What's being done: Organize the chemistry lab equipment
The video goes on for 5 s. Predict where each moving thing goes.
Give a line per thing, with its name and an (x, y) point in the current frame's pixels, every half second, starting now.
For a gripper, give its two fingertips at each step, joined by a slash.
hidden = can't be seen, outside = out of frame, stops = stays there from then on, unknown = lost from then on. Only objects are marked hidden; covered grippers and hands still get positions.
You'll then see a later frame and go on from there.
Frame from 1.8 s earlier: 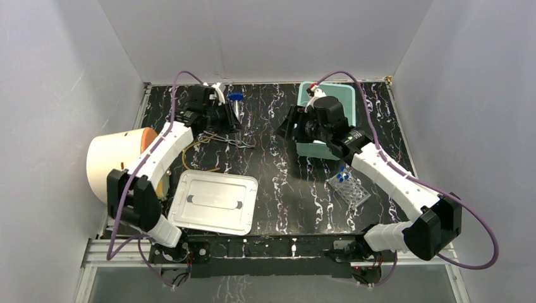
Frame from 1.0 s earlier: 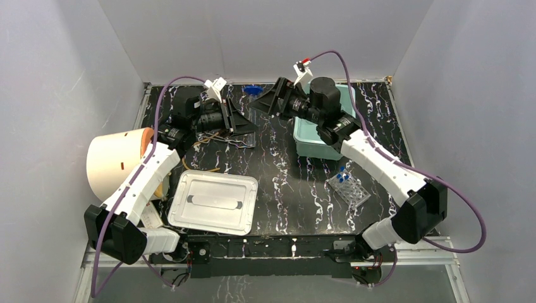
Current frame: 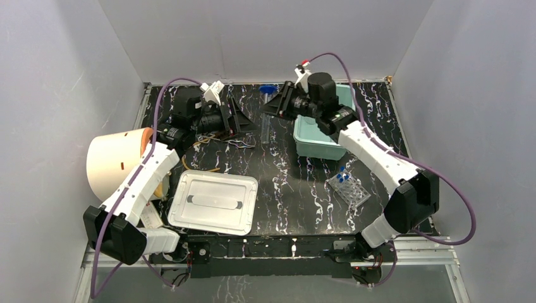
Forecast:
graduated cylinder with blue base: (266, 112) (329, 102) (329, 119) (328, 125) stops
metal crucible tongs: (227, 141) (227, 141) (227, 141) (227, 141) (227, 141) (227, 141) (227, 141) (227, 141) (227, 141) (229, 144) (235, 150)
robot's left gripper: (246, 133)/(258, 128) (239, 138)/(253, 134) (237, 148)/(251, 142) (236, 148)/(250, 143) (235, 149)/(249, 144) (227, 151)/(244, 144) (195, 134)/(215, 124) (186, 134)/(207, 123) (187, 136)/(209, 126) (188, 139)/(209, 128) (192, 146)/(213, 136)
robot's right gripper: (261, 107)/(265, 109) (327, 96)/(332, 98) (329, 115)/(334, 115) (328, 124)/(333, 124) (323, 125)/(335, 126) (321, 98)/(336, 100) (256, 122)/(275, 116) (230, 132)/(246, 124) (218, 144)/(230, 136) (226, 143)/(230, 141) (234, 150)/(236, 148)

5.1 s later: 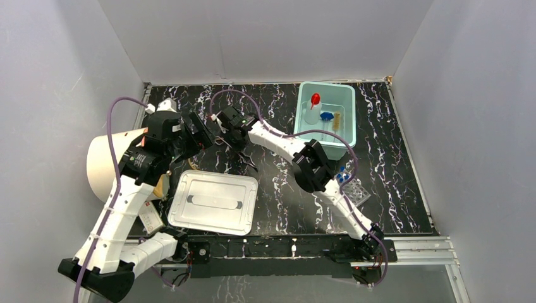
metal crucible tongs: (236, 151) (246, 153) (250, 155) (250, 157) (250, 157) (250, 157) (258, 156) (275, 149) stops
robot's left gripper: (193, 148)/(213, 137) (199, 155)/(219, 143) (209, 163)/(226, 150) (209, 166)/(226, 153) (205, 173)/(222, 160) (206, 173)/(223, 161) (209, 173)/(226, 160) (216, 172)/(231, 159) (217, 176)/(231, 163) stops
robot's right gripper: (236, 150)/(238, 149) (247, 146)/(249, 145) (259, 162)/(259, 162) (248, 162)/(259, 157) (242, 155)/(250, 152) (245, 159)/(254, 156) (250, 154)/(251, 154) (258, 153)/(261, 152) (267, 145)/(282, 136) (267, 151)/(282, 142) (267, 159)/(280, 152)

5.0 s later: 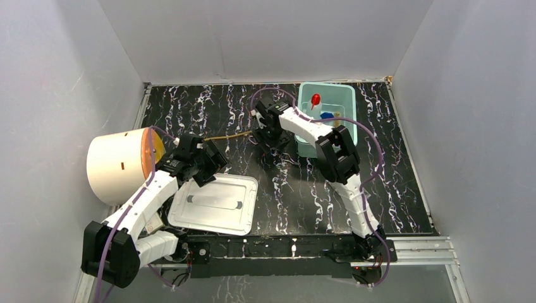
metal crucible tongs: (273, 148) (274, 151) (272, 155) (271, 156) (267, 157) (263, 153) (259, 150) (257, 149) (255, 145) (255, 136) (255, 130)
robot's left gripper: (215, 177)/(230, 164) (215, 179)/(230, 166) (215, 180)/(230, 167) (215, 180)/(230, 167) (219, 176)/(233, 163) (236, 171)/(248, 158) (248, 157)/(257, 146) (260, 149)/(260, 149) (262, 144)/(262, 144) (266, 130)/(266, 130) (266, 127)/(266, 127)
robot's right gripper: (267, 157)/(280, 149) (273, 174)/(283, 168) (273, 178)/(283, 173) (276, 181)/(282, 178) (278, 179)/(278, 179) (272, 175)/(272, 175) (267, 178)/(267, 178) (265, 180)/(265, 180) (254, 164)/(270, 162) (249, 153)/(253, 154) (252, 148)/(252, 148)

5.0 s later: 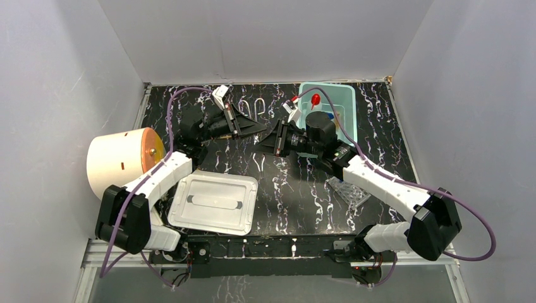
metal crucible tongs: (255, 130) (287, 119) (337, 103) (336, 111) (332, 118) (329, 122) stops
amber rubber tubing: (212, 144) (212, 144) (212, 144) (212, 144) (212, 144) (212, 144) (212, 144) (212, 144) (212, 144) (212, 144) (221, 133)
robot's left gripper: (266, 127)/(266, 127) (254, 132)/(262, 125) (243, 150)/(254, 143) (243, 154)/(254, 147) (242, 156)/(254, 148) (240, 160)/(253, 153) (215, 153)/(236, 146) (195, 160)/(214, 156) (188, 163)/(200, 159) (190, 162)/(197, 160) (196, 155)/(196, 155)
robot's right gripper: (252, 148)/(253, 148) (275, 134)/(275, 134) (334, 112)/(334, 112) (333, 121)/(333, 121) (330, 130)/(330, 130) (325, 127)/(331, 128) (319, 113)/(329, 113) (313, 130)/(323, 131) (311, 135)/(320, 137) stops

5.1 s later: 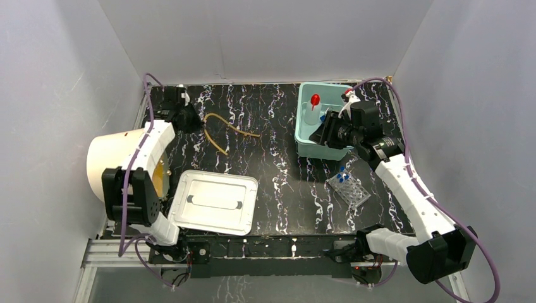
amber rubber tubing: (224, 131) (232, 136) (243, 140) (243, 142) (258, 124) (313, 102) (330, 113) (327, 121) (328, 125) stops
robot's left gripper: (203, 127)/(203, 127) (222, 129)/(222, 129) (229, 134)/(229, 134) (230, 135)/(230, 135) (220, 134)/(232, 132) (217, 135)/(230, 131) (217, 137)/(230, 133) (217, 139)/(230, 136) (217, 143)/(230, 139) (214, 145)/(228, 140) (202, 145)/(218, 139)
robot's right gripper: (309, 136)/(319, 138) (275, 135)/(288, 133) (245, 128)/(258, 119) (244, 124)/(245, 123) (267, 108)/(267, 108) (331, 83)/(331, 83) (347, 103)/(347, 103) (337, 117)/(337, 117) (332, 123)/(337, 123) (328, 108)/(339, 110) (286, 133)/(299, 131)

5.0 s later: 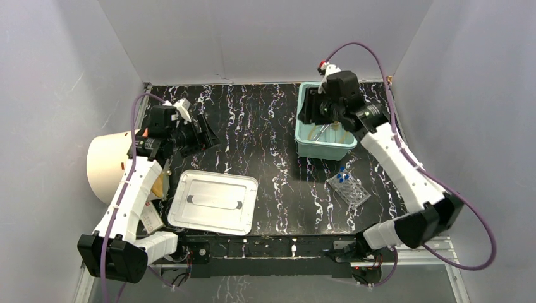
white plastic lid: (214, 202) (214, 202) (214, 202) (215, 202) (224, 200) (238, 177) (248, 154) (250, 148) (250, 144) (250, 151) (246, 148)
robot's left gripper: (204, 148)/(220, 142) (197, 144)/(213, 136) (197, 145)/(213, 137) (197, 148)/(214, 140) (205, 157)/(219, 146) (215, 143)/(226, 128) (227, 151)/(234, 133) (224, 145)/(229, 124) (234, 148)/(237, 135) (235, 139)/(236, 135) (236, 144)/(237, 141)
robot's right gripper: (298, 115)/(311, 115) (260, 187)/(274, 186) (255, 191)/(265, 191) (258, 189)/(259, 189) (267, 178)/(267, 178) (277, 152)/(277, 152) (278, 130)/(278, 130) (279, 130)/(279, 130) (276, 133)/(276, 133) (273, 141)/(275, 139) (268, 159)/(286, 136)

